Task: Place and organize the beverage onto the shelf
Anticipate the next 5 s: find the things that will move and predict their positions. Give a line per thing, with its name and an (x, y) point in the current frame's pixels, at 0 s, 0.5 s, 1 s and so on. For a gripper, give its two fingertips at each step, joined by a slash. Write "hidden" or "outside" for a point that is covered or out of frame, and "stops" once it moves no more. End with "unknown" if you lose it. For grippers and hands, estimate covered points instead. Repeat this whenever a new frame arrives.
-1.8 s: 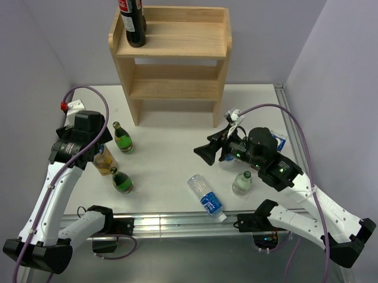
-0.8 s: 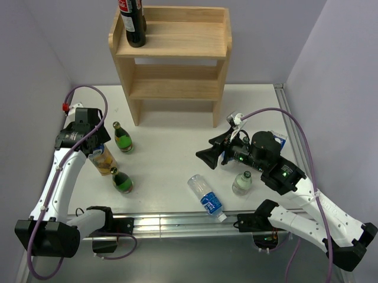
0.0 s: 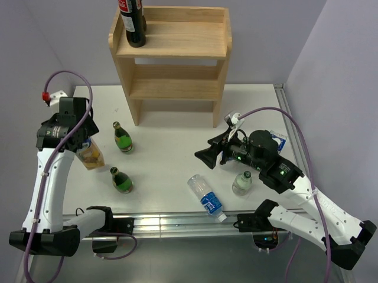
pineapple juice carton: (85, 147) (82, 122) (134, 128) (169, 141) (173, 155) (176, 155) (177, 156) (176, 155) (174, 154) (183, 122) (193, 78)
robot's left gripper: (65, 141)/(86, 130) (56, 110)/(81, 101) (110, 107)/(130, 107) (155, 114)/(165, 123) (169, 127)/(173, 139) (175, 125)/(176, 140) (177, 126)/(177, 141) (178, 127)/(177, 142) (164, 100)/(172, 119) (101, 65)/(123, 62) (98, 121)/(121, 117)
robot's right gripper: (196, 152)/(208, 141) (192, 152)/(203, 139) (194, 155)/(203, 138) (189, 160)/(195, 143) (185, 156)/(191, 139) (183, 158)/(188, 139) (178, 166)/(178, 145) (171, 168)/(170, 152) (169, 163)/(170, 149) (174, 144)/(180, 133) (182, 81)/(196, 73)

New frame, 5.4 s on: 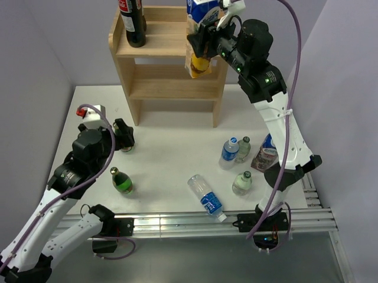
pineapple juice carton: (202, 32) (211, 27) (211, 24) (215, 18) (213, 15) (209, 9) (209, 7) stops
robot's left gripper: (108, 131)/(132, 128) (111, 133)/(133, 131) (113, 133)/(134, 131) (113, 134)/(135, 132) (114, 134)/(136, 132) (115, 134)/(137, 132) (118, 135)/(139, 133) stops
robot's right gripper: (189, 35)/(205, 28) (202, 22)/(218, 19) (202, 21)/(217, 17) (208, 11)/(224, 7) (204, 10)/(221, 6) (200, 6)/(216, 1) (201, 2)/outside outside outside outside (199, 0)/outside

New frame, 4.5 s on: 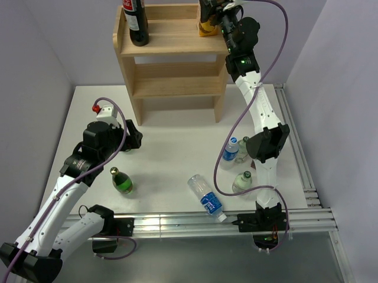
robot's right gripper: outside (199, 0)/outside (197, 5)/outside (199, 8)/(220, 3) (204, 10)/(227, 4) (219, 19)/(244, 14) (264, 61)/(291, 69) (266, 112)/(289, 121) (272, 132)/(293, 143) (263, 144)/(284, 153) (262, 141)/(282, 149)

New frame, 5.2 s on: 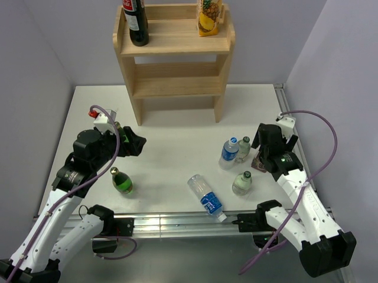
grape juice carton: (268, 152) (268, 152) (267, 131) (258, 94) (239, 95) (215, 126) (204, 144) (204, 151) (205, 151) (201, 132) (192, 68)
robot's left gripper: (125, 138)/(145, 139) (127, 138)/(146, 140) (127, 138)/(146, 140) (125, 138)/(145, 139) (131, 136)/(150, 138) (166, 116)/(177, 130) (197, 142)/(195, 168) (209, 157)/(206, 178) (210, 156)/(208, 177) (200, 142)/(208, 159) (187, 74)/(207, 84)
robot's right gripper: (262, 141)/(283, 148) (266, 141)/(280, 146) (261, 128)/(277, 130) (255, 76)/(274, 75) (228, 68)/(247, 62) (208, 115)/(220, 104) (206, 145)/(209, 130) (207, 149)/(208, 131) (208, 150)/(210, 127) (238, 128)/(255, 106) (248, 124)/(269, 117)

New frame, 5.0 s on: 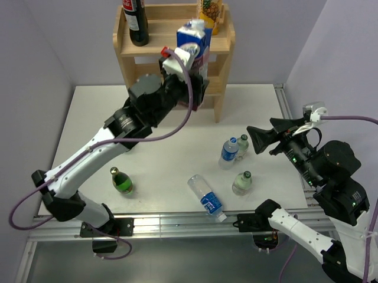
grape juice carton: (193, 63) (196, 42) (201, 21) (188, 15) (175, 10) (166, 7) (167, 7) stops
robot's left gripper: (187, 69)/(207, 79) (189, 39)/(210, 46) (196, 23)/(218, 28) (185, 18)/(206, 21) (160, 10)/(181, 13) (158, 8)/(178, 11) (161, 6)/(181, 10) stops
robot's right gripper: (248, 125)/(269, 118) (251, 136)/(272, 129) (248, 139)/(268, 133) (247, 140)/(267, 134) (245, 143)/(264, 136) (242, 146)/(261, 139) (242, 147)/(261, 139) (241, 147)/(259, 140) stops

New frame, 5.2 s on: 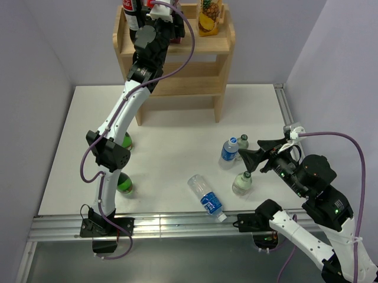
robot's left gripper: (162, 9)/(182, 13) (162, 9)/(183, 12) (163, 9)/(184, 12) (163, 9)/(183, 11) (162, 8)/(182, 9) (161, 8)/(182, 9) (162, 13)/(185, 14) (162, 16)/(185, 17) (161, 19)/(186, 21) (162, 22)/(187, 23) (163, 30)/(188, 31)

